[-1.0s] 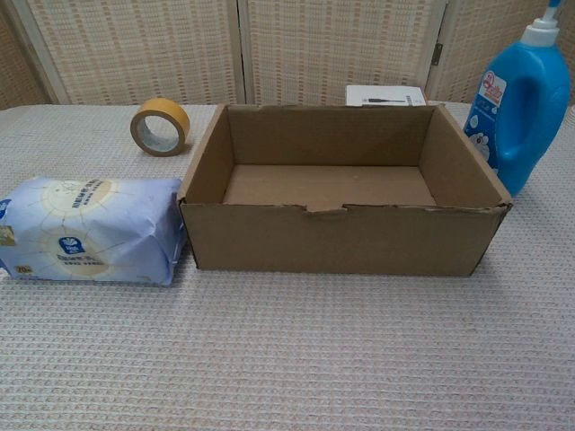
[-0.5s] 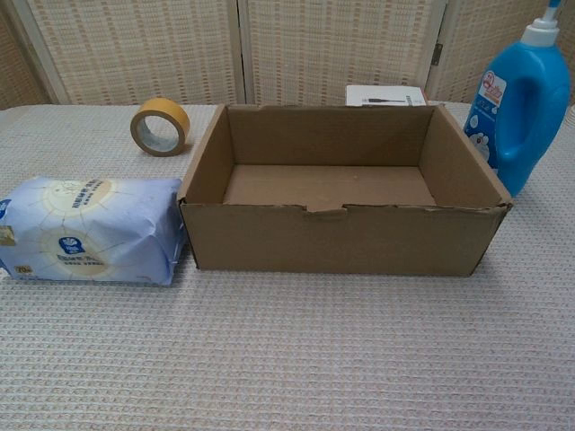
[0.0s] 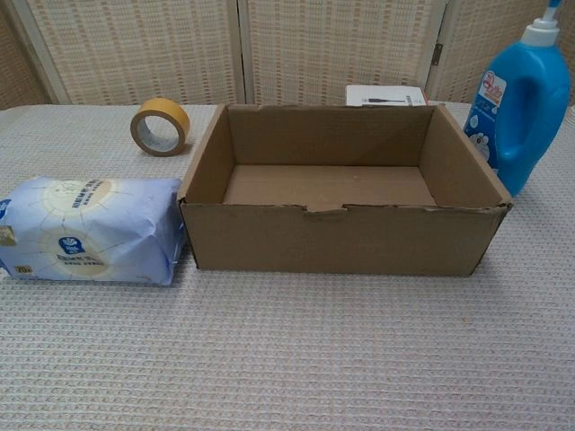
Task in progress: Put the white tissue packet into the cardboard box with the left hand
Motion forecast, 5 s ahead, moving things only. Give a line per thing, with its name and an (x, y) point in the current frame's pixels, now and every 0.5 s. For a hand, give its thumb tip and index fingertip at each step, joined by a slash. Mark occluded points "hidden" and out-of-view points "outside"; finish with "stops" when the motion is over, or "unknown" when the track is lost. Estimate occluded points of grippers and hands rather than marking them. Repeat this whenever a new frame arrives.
white-lavender tissue packet: (90, 231) (90, 231) (90, 231) (90, 231) (90, 231) (90, 231) (83, 236) (62, 193) (87, 119) (168, 65) (274, 58)
left hand: outside (0, 211)/(34, 104) (55, 244)/(117, 139) (86, 250)/(145, 155) (88, 252)/(145, 167) (84, 263)/(143, 181) (84, 255)/(124, 191) (60, 212)/(102, 150) (89, 139)/(132, 73) (175, 91)/(214, 13) (277, 84)/(312, 4)

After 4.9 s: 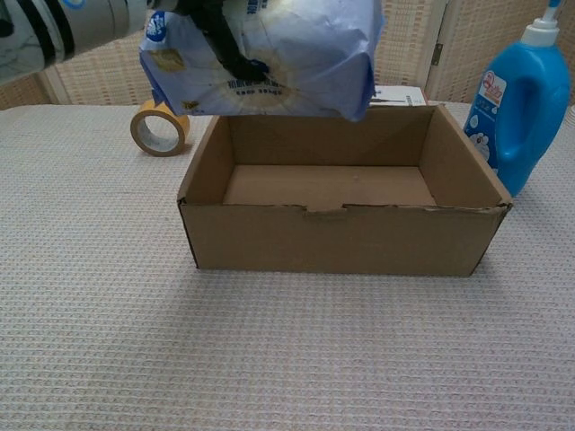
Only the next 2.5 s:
white-lavender tissue packet: (262, 53) (319, 80) (340, 100) (356, 172) (367, 182) (367, 182)
left hand: (266, 77)/(301, 0) (320, 109)/(357, 22) (340, 127)/(367, 41) (284, 87)/(317, 0) (164, 41)/(202, 0) outside

